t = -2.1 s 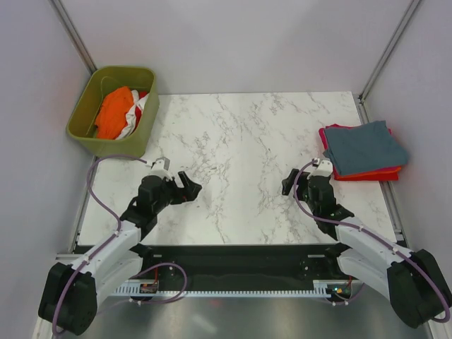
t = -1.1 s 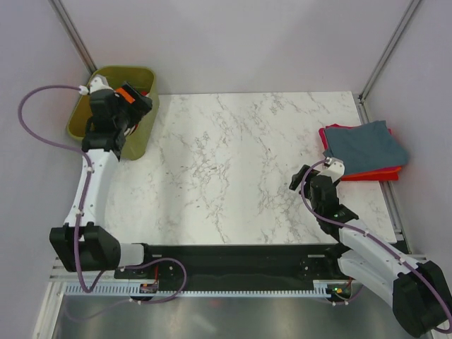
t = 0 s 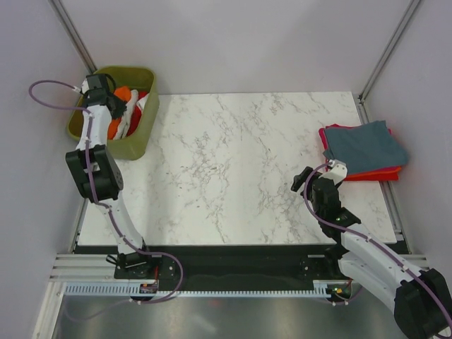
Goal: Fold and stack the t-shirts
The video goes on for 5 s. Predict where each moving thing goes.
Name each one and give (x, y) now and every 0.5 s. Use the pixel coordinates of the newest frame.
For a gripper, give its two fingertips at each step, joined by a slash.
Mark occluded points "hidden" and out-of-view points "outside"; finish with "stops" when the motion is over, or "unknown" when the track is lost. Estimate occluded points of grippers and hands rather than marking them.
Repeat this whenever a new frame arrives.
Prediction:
orange t-shirt: (114, 112) (89, 110) (103, 122) (126, 116) (131, 116) (131, 116) (128, 114) (158, 120) (252, 151) (245, 164) (236, 170)
white t-shirt with green trim: (128, 114) (110, 100) (127, 117) (140, 124) stops
robot's left gripper: (123, 110)/(123, 110) (74, 66)/(74, 66) (104, 77)/(104, 77) (110, 92)/(123, 72) (118, 105)/(134, 87) (133, 118)/(146, 110) (133, 113)/(133, 113) (168, 62)/(168, 62) (222, 66)/(222, 66) (177, 170)/(197, 162) (186, 180)/(203, 173)
robot's right gripper: (295, 177)/(314, 184) (295, 177)/(314, 185) (294, 178)/(313, 185) (294, 178)/(313, 185) (294, 179)/(313, 186) (294, 179)/(313, 185) (294, 179)/(313, 185) (294, 179)/(313, 185) (295, 177)/(314, 184) (297, 175)/(317, 183) (293, 174)/(303, 178)

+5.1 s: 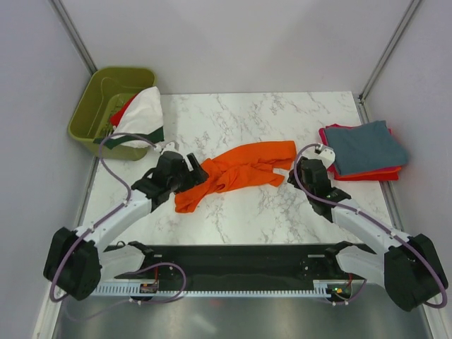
orange t-shirt: (234, 172) (234, 172) (234, 173) (233, 176) (233, 178) (233, 178) (235, 172) (243, 163) (247, 160) stops
robot's left gripper: (190, 182)/(207, 175) (215, 180)/(230, 178) (215, 193)/(215, 193) (174, 210)/(192, 201) (185, 206)/(205, 199) (185, 201)/(202, 192) (188, 190)/(204, 181) (198, 148)/(212, 140) (211, 165)/(229, 160) (237, 184)/(256, 183) (240, 189)/(255, 189)
robot's right gripper: (290, 172)/(300, 176) (289, 173)/(298, 176) (290, 172)/(299, 176) (289, 174)/(300, 178) (287, 163)/(296, 167) (286, 155)/(294, 160) (290, 156)/(290, 156) (303, 130)/(303, 130) (305, 137)/(305, 137) (305, 139)/(305, 139) (305, 141)/(305, 141)

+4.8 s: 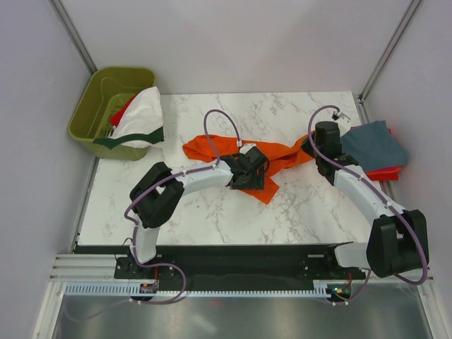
orange t-shirt: (247, 160) (246, 161) (240, 167) (234, 173) (229, 179) stops
robot's left gripper: (242, 187)/(260, 187) (239, 188)/(239, 188) (205, 210)/(205, 210) (192, 211)/(204, 207) (211, 212)/(222, 210) (203, 213)/(216, 211) (191, 207)/(203, 202) (186, 207)/(186, 207) (194, 218)/(204, 214) (209, 232)/(218, 229) (218, 233)/(228, 230)
robot's right gripper: (305, 141)/(305, 141) (305, 144)/(305, 144) (306, 149)/(306, 149) (284, 148)/(295, 154) (263, 181)/(269, 183) (237, 208)/(248, 208) (244, 196)/(245, 196) (259, 183)/(259, 183) stops

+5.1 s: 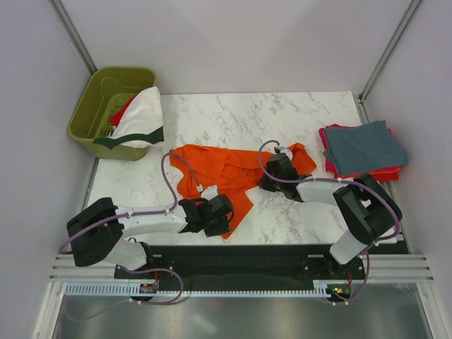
orange t-shirt: (227, 179) (227, 178) (223, 177) (219, 177) (218, 179) (219, 179) (222, 169) (228, 167) (234, 177) stops
robot's left gripper: (221, 232)/(230, 230) (221, 225)/(221, 225) (182, 194)/(182, 194) (166, 199)/(166, 199) (167, 202)/(167, 202) (169, 201)/(169, 201) (181, 195)/(181, 195) (173, 155)/(173, 155) (169, 199)/(169, 199) stops
robot's right gripper: (259, 183)/(259, 183) (255, 182)/(261, 184) (268, 170)/(281, 175) (288, 171)/(302, 178) (286, 168)/(301, 176) (280, 166)/(293, 171) (281, 151)/(281, 151) (292, 136)/(292, 136) (310, 186)/(322, 196) (303, 185)/(311, 190) (302, 192)/(310, 197)

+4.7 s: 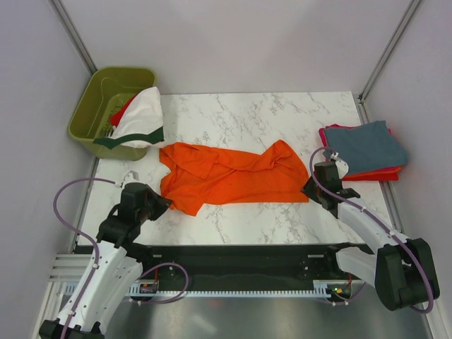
orange t-shirt: (234, 177) (234, 177) (234, 177) (234, 177) (236, 179) (236, 179) (236, 179) (234, 177) (222, 157) (198, 142) (194, 179)
robot's left gripper: (170, 201)/(170, 201) (170, 201)/(170, 201) (170, 201)/(170, 201) (169, 199)/(169, 199) (169, 198)/(169, 198) (169, 198)/(169, 198) (169, 197)/(169, 197) (169, 195)/(169, 195) (174, 149)/(174, 149) (122, 93)/(122, 93) (62, 98)/(62, 98)
robot's right gripper: (302, 188)/(310, 193) (302, 193)/(308, 196) (304, 190)/(304, 190) (309, 196)/(310, 197) (306, 201)/(316, 209) (304, 205)/(312, 212) (302, 206)/(308, 212) (305, 203)/(305, 203) (294, 151)/(294, 151) (317, 98)/(317, 98) (373, 108)/(373, 108)

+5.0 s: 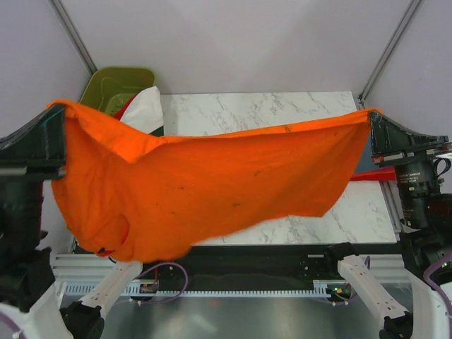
orange t-shirt: (194, 179) (250, 191) (240, 131) (233, 93) (238, 133) (237, 151) (238, 159) (239, 152) (239, 147) stops
robot's left gripper: (62, 97)/(62, 97) (173, 99)/(173, 99) outside (176, 92)/(176, 92) (186, 153)/(186, 153) (176, 188)/(176, 188) (177, 201)/(177, 201) (175, 178)/(175, 178) (177, 157)/(177, 157) (180, 147)/(180, 147) (180, 139)/(180, 139)
robot's right gripper: (373, 108)/(373, 108) (330, 113)/(330, 113) (356, 44)/(356, 44) (313, 116)/(313, 116) (307, 156)/(307, 156) (315, 179)/(315, 179) (317, 198)/(317, 198) (319, 179)/(319, 179) (318, 165)/(318, 165) (317, 161)/(317, 161) (314, 155)/(314, 155)

